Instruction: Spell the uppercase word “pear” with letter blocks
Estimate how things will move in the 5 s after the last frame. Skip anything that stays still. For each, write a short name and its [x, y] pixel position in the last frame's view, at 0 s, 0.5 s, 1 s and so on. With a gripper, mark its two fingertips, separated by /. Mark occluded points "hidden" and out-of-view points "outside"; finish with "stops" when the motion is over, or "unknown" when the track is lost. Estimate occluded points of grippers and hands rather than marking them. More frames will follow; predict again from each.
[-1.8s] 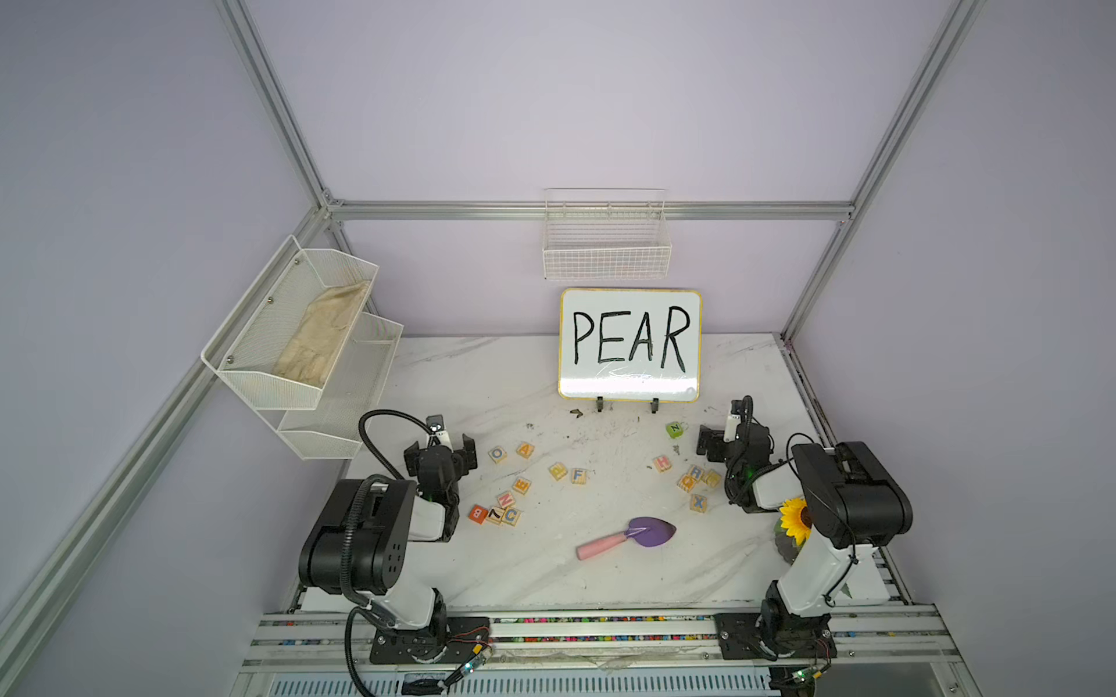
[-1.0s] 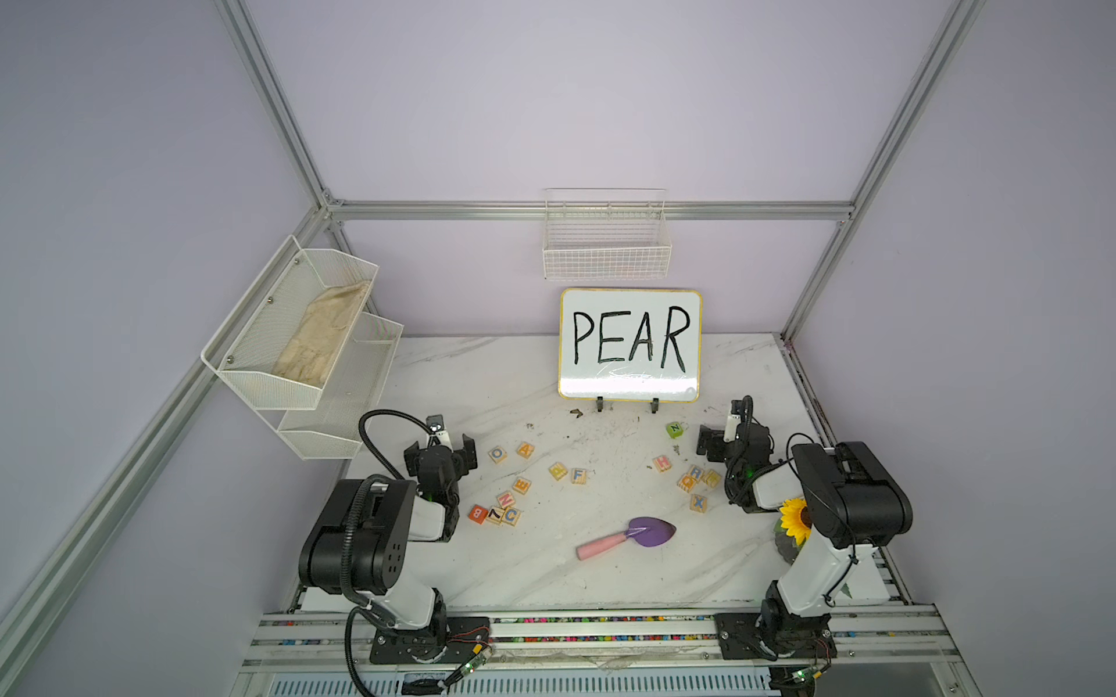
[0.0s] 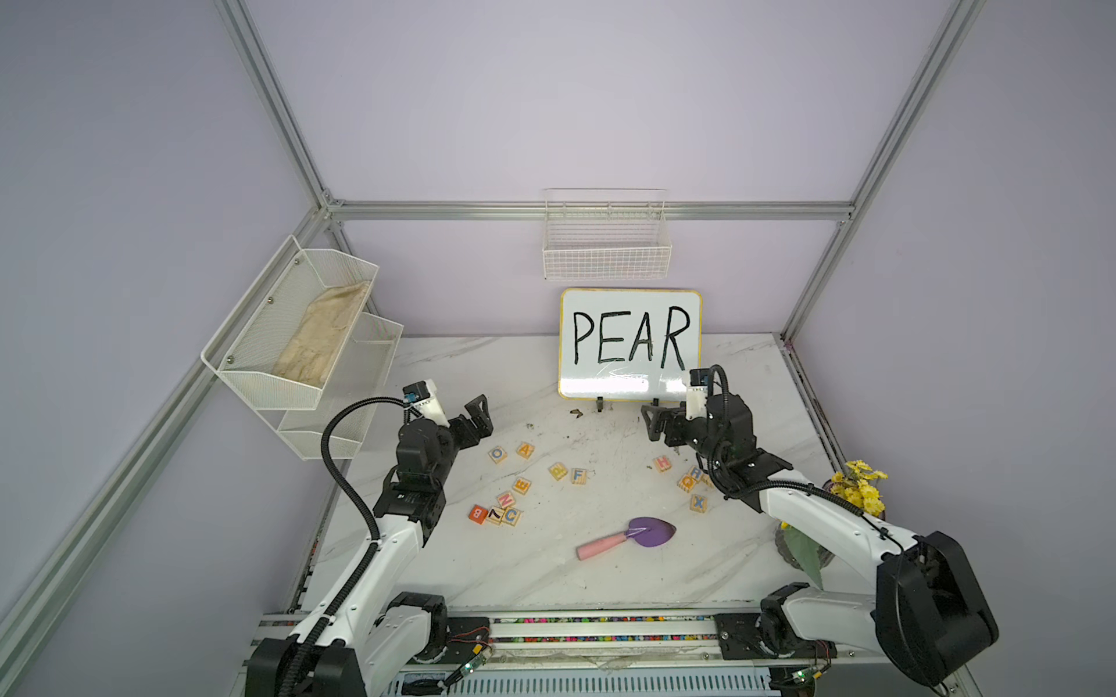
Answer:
robot's left gripper: [446, 410]/[485, 398] [531, 452]/[564, 441] [530, 450]/[568, 435] [526, 477]/[566, 462] [560, 466]/[603, 461] [589, 457]/[630, 465] [594, 459]/[634, 466] [578, 476]/[619, 480] [554, 484]/[597, 487] [579, 487]/[620, 492] [578, 488]/[619, 492]
robot's right gripper: [643, 408]/[679, 405] [602, 445]/[633, 449] [599, 436]/[634, 444] [636, 420]/[678, 427] [658, 424]/[702, 431] [687, 417]/[732, 429] [690, 425]/[736, 438] [684, 423]/[729, 434] [677, 414]/[722, 424] [680, 410]/[726, 420] [655, 424]/[698, 424]

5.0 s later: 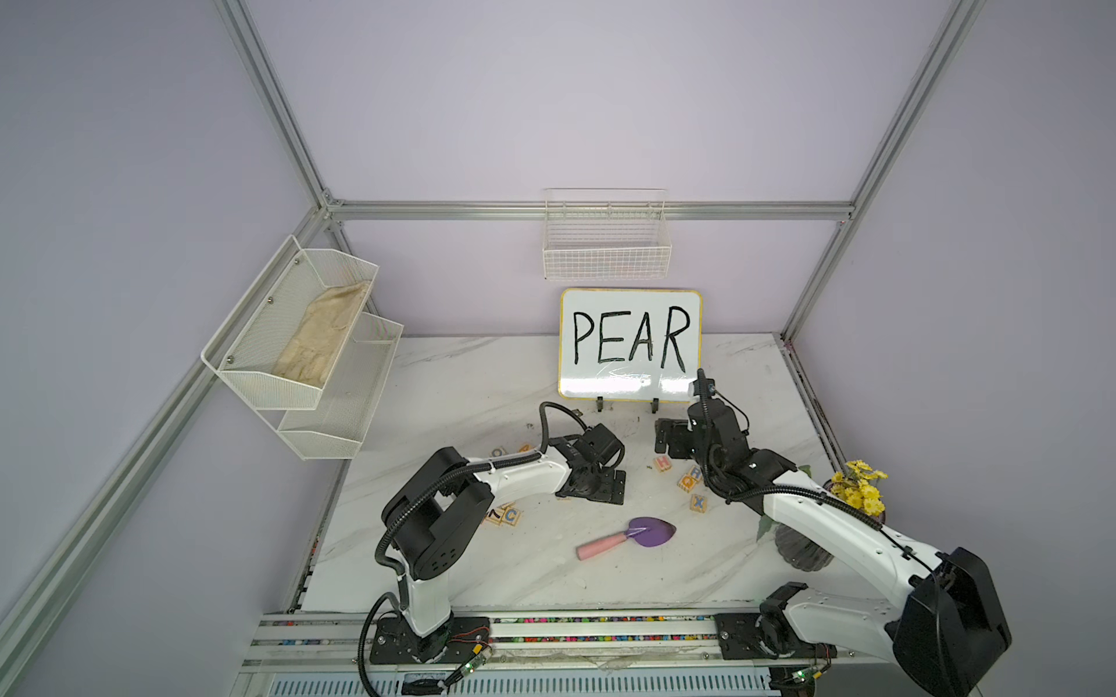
robot's left gripper: [578, 488]/[619, 492] [550, 497]/[592, 500] [536, 488]/[579, 488] [544, 478]/[582, 471] [543, 480]/[571, 469] [549, 478]/[569, 469] [550, 478]/[566, 473] [552, 474]/[565, 474] [576, 473]/[588, 482] [568, 468]/[593, 481] [556, 478]/[592, 468]
robot's right gripper: [656, 424]/[698, 424] [629, 443]/[666, 432] [625, 444]/[663, 433] [639, 447]/[679, 441] [607, 456]/[636, 435] [599, 467]/[623, 439] [605, 461]/[631, 435] [617, 452]/[649, 431] [628, 442]/[664, 426] [631, 440]/[668, 425] [637, 443]/[676, 429]

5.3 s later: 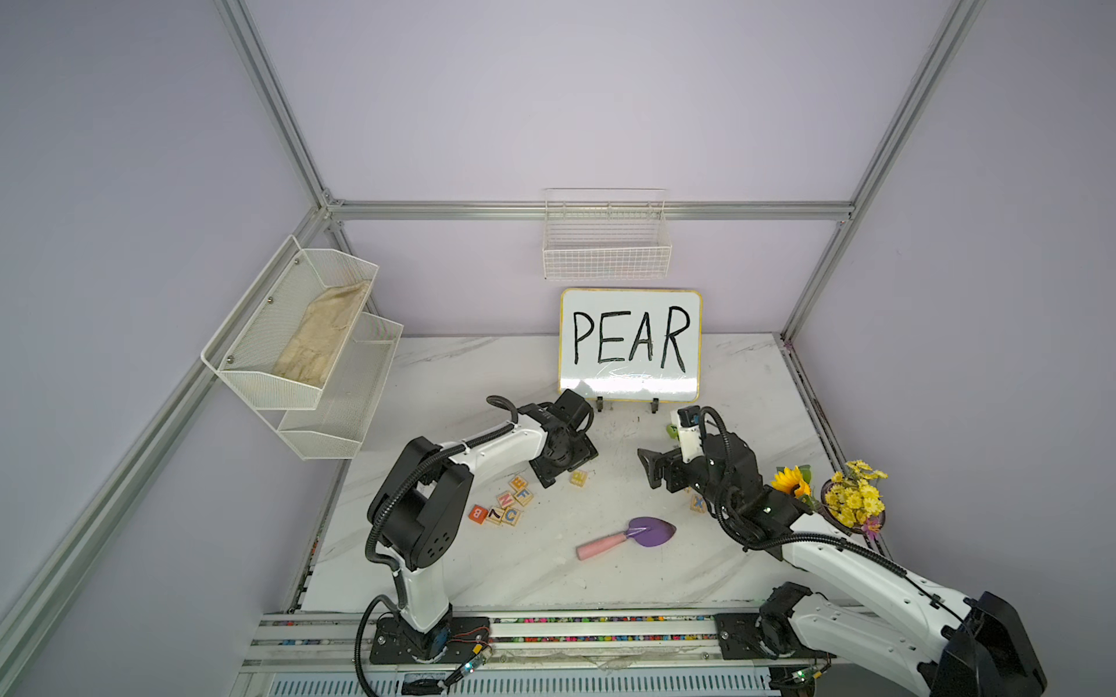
robot's left gripper: [557, 479]/[588, 458] [573, 490]/[594, 465] [575, 490]/[592, 469] [578, 486]/[592, 471] [576, 484]/[587, 474] [566, 480]/[577, 475] [568, 472]/[579, 475] [566, 480]/[577, 483] [561, 481]/[572, 482] [556, 479]/[576, 480] [554, 459]/[586, 460]
robot's right gripper: [638, 453]/[675, 437] [613, 472]/[640, 445] [598, 495]/[620, 462] [603, 490]/[626, 456] [605, 487]/[631, 455] [608, 485]/[635, 454] [613, 488]/[641, 459] [610, 479]/[641, 453] [608, 484]/[638, 458] [607, 482]/[638, 457] [619, 455]/[657, 437]

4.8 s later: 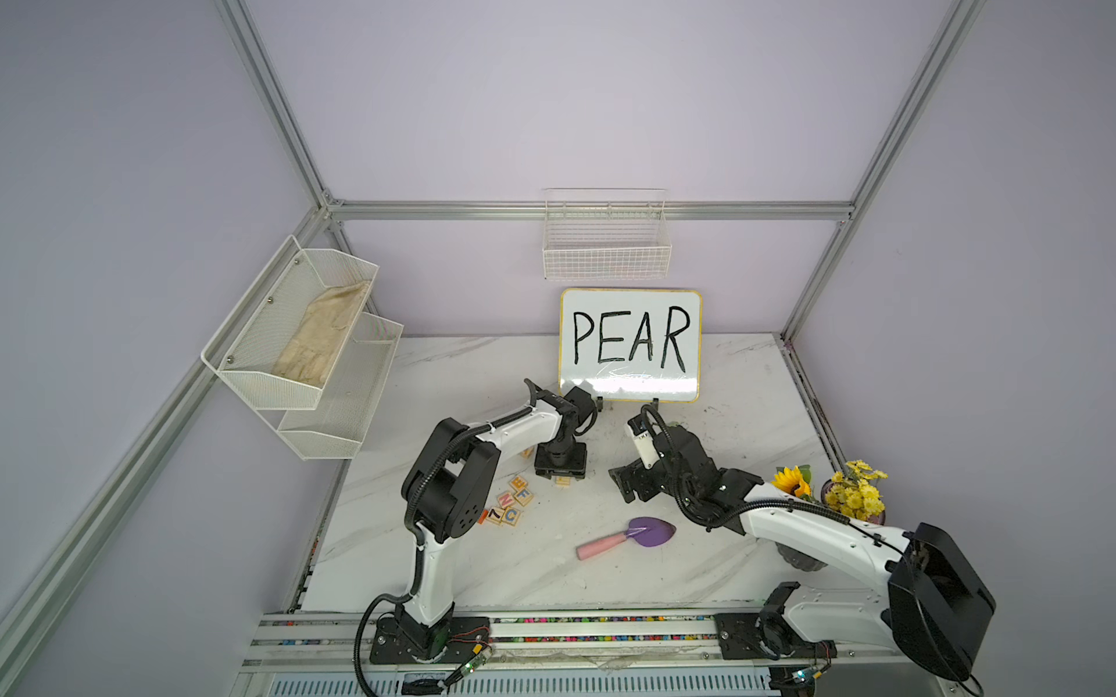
robot's left gripper: [553, 477]/[578, 478] [557, 427]/[596, 427] [543, 416]/[584, 415] [468, 429]/[510, 413] [424, 458]/[463, 430] [426, 474]/[460, 443] [427, 475]/[461, 443] [427, 478]/[460, 445] [429, 489]/[460, 455] stops
robot's right gripper: [610, 473]/[644, 450] [624, 423]/[666, 413] [630, 422]/[673, 425] [579, 436]/[618, 431] [517, 476]/[546, 453] [506, 494]/[525, 472] [509, 485]/[524, 470] stops

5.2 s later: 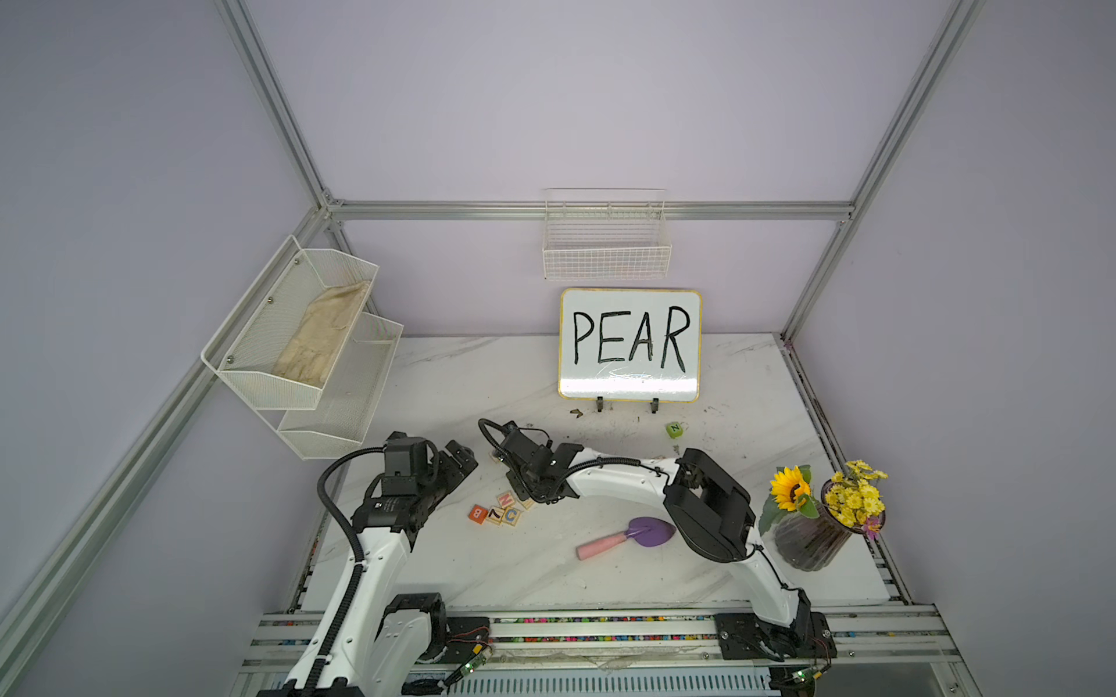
robot's left gripper: [440, 484]/[471, 452] [477, 455]/[504, 433] [510, 468]/[538, 450] stops
robot's right gripper: [518, 476]/[529, 468] [555, 442]/[568, 439] [581, 468]/[595, 469] [579, 477]/[592, 477] [574, 478]/[587, 478] stops

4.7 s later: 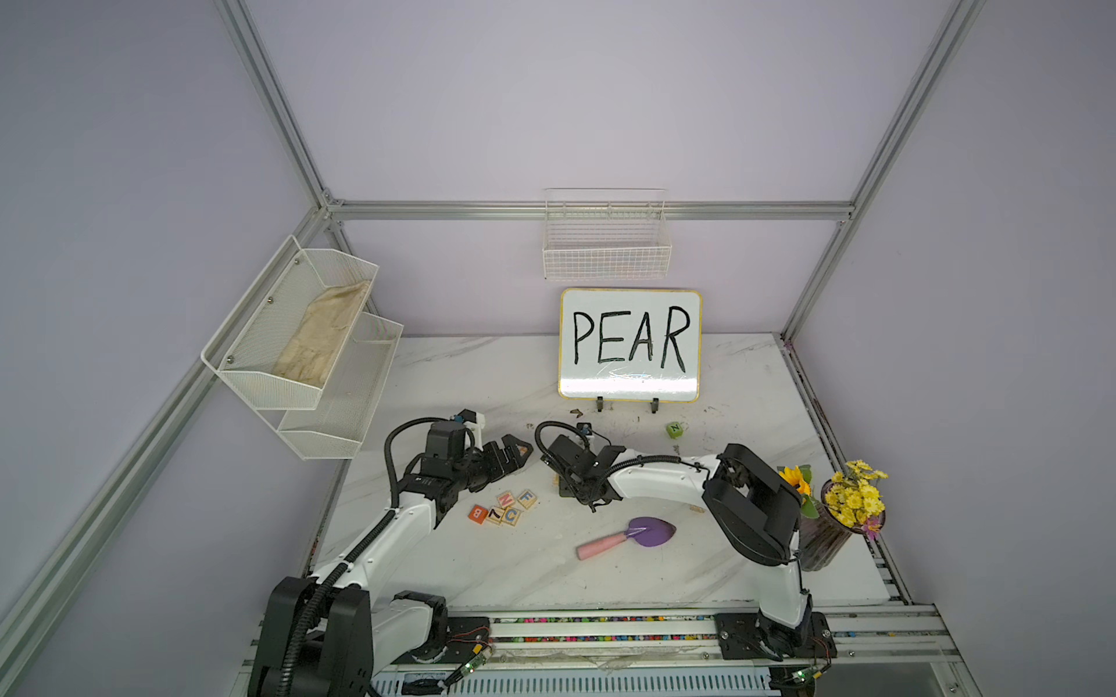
robot's left gripper: [502, 466]/[531, 448] [502, 466]/[531, 449] [503, 469]/[532, 451] [505, 469]/[533, 451] [505, 470]/[533, 452] [505, 470]/[533, 452] [506, 471]/[534, 453] [518, 454]/[547, 441] [539, 441]/[572, 433] [553, 433]/[589, 429] [539, 431]/[579, 427]
robot's right gripper: [567, 480]/[587, 479] [570, 479]/[590, 479] [581, 468]/[603, 468] [592, 471]/[614, 471] [589, 476]/[610, 475] [586, 477]/[607, 476] [587, 477]/[609, 476] [604, 449]/[626, 450] [638, 438]/[664, 441] [662, 433]/[691, 438] [666, 437]/[696, 442]

